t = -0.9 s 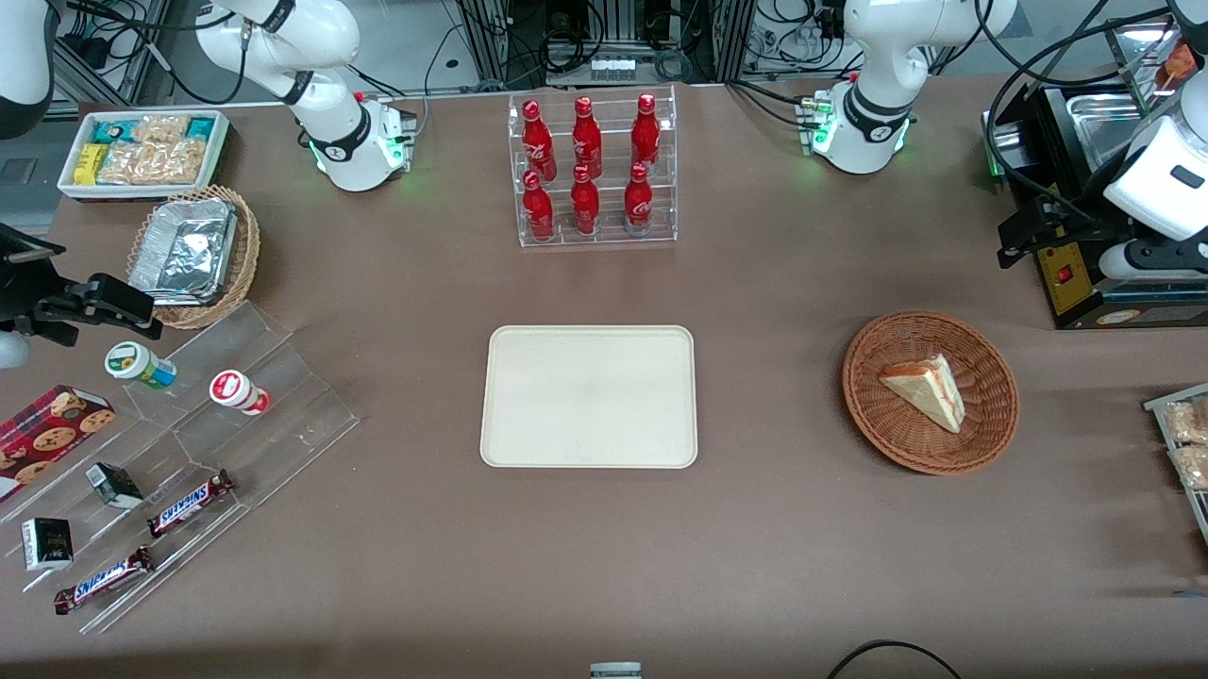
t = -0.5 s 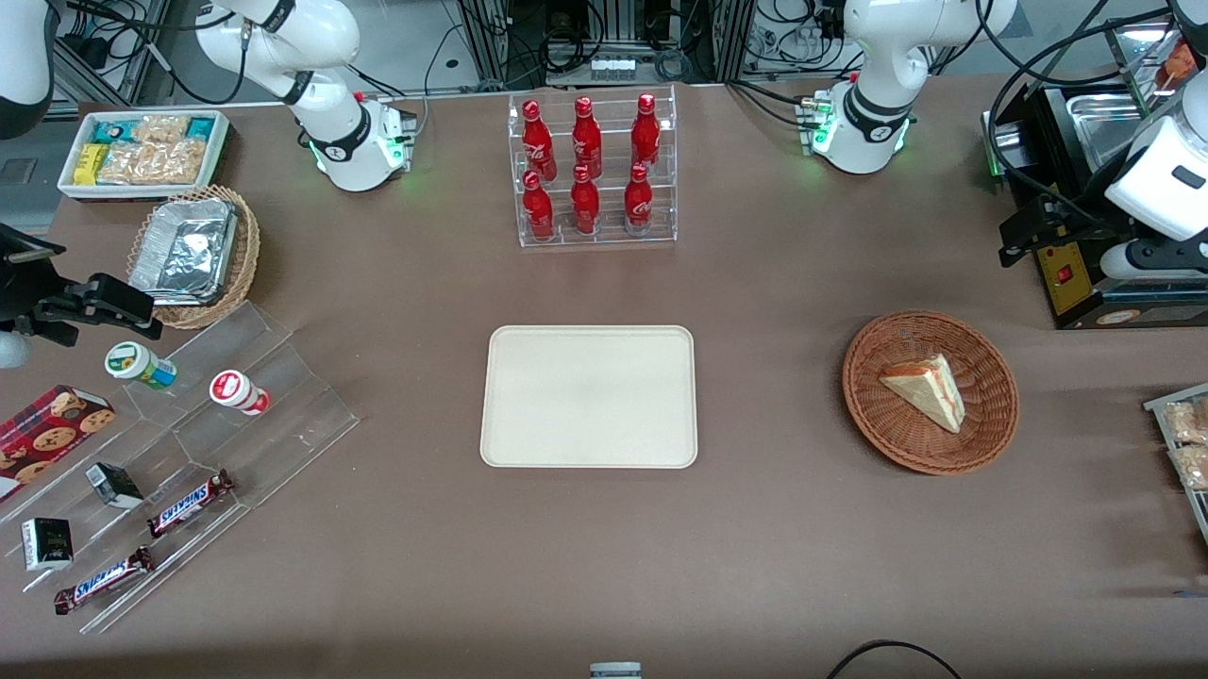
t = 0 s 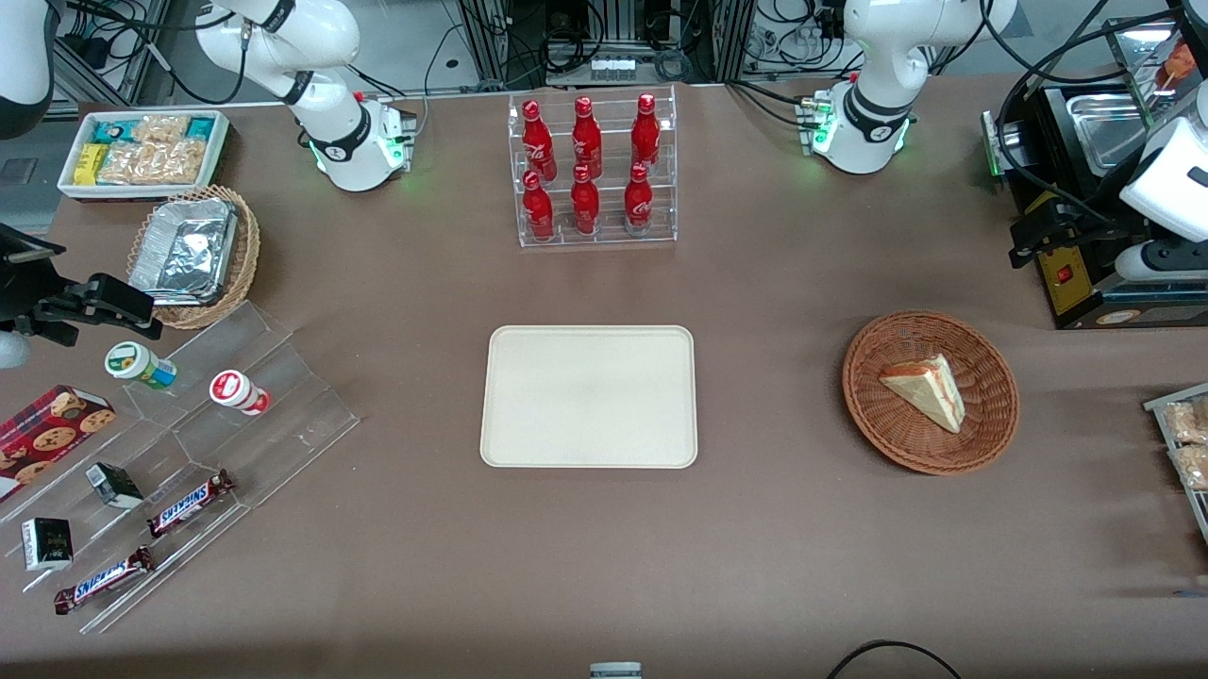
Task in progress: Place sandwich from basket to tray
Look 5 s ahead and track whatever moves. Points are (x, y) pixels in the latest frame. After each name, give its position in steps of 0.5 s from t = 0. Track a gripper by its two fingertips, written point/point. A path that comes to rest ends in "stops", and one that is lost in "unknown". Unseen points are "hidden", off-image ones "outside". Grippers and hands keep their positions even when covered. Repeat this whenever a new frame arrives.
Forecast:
triangular sandwich: (927, 389) (927, 389) (927, 389) (927, 389) (927, 389) (927, 389) (927, 389) (869, 400) (776, 408) (686, 406) (650, 399)
gripper: (1017, 261)/(1096, 258) (1016, 295)/(1084, 275) (982, 346)/(1034, 315) (957, 387)/(989, 347) (937, 397)/(964, 358) (923, 402)/(949, 365) (920, 389)/(933, 371) (868, 390)/(888, 375) (751, 396)/(773, 387) (659, 383)/(679, 380) (637, 380)/(656, 379)

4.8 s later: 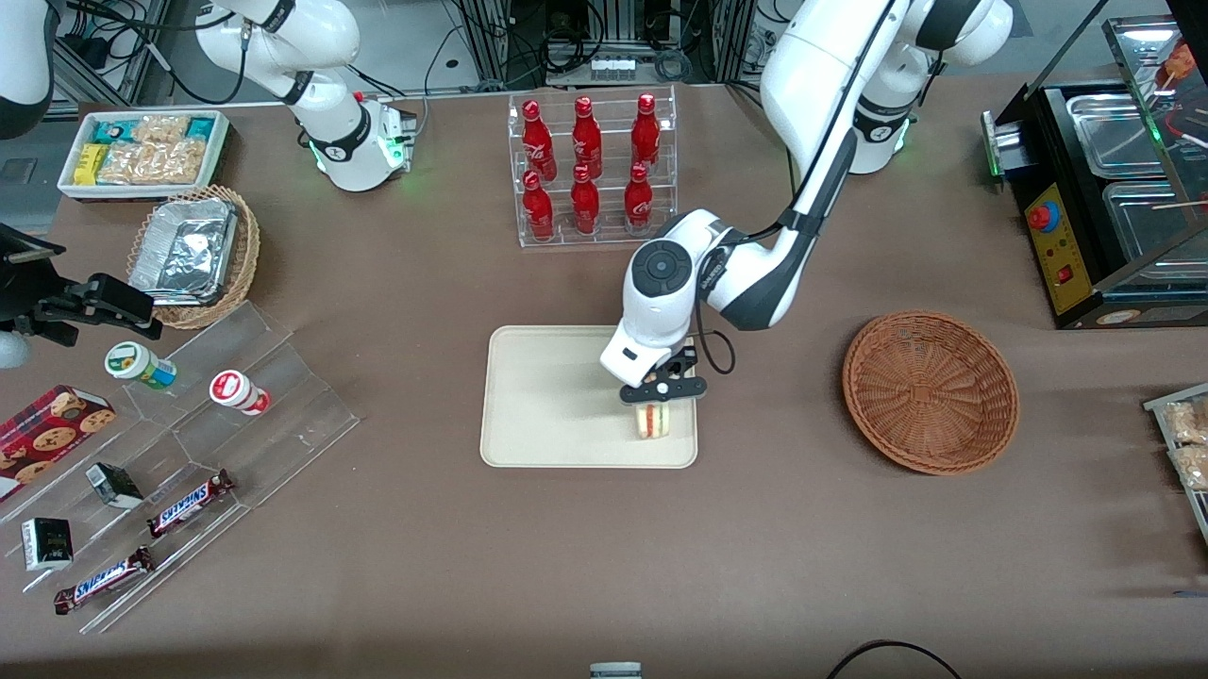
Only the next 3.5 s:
gripper: (642, 383)/(661, 380) (638, 381)/(658, 379) (630, 380)/(667, 378) (641, 390)/(694, 385) (758, 384)/(820, 371) (903, 364)/(971, 357) (979, 311)/(1052, 299) (1004, 281)/(1082, 274)

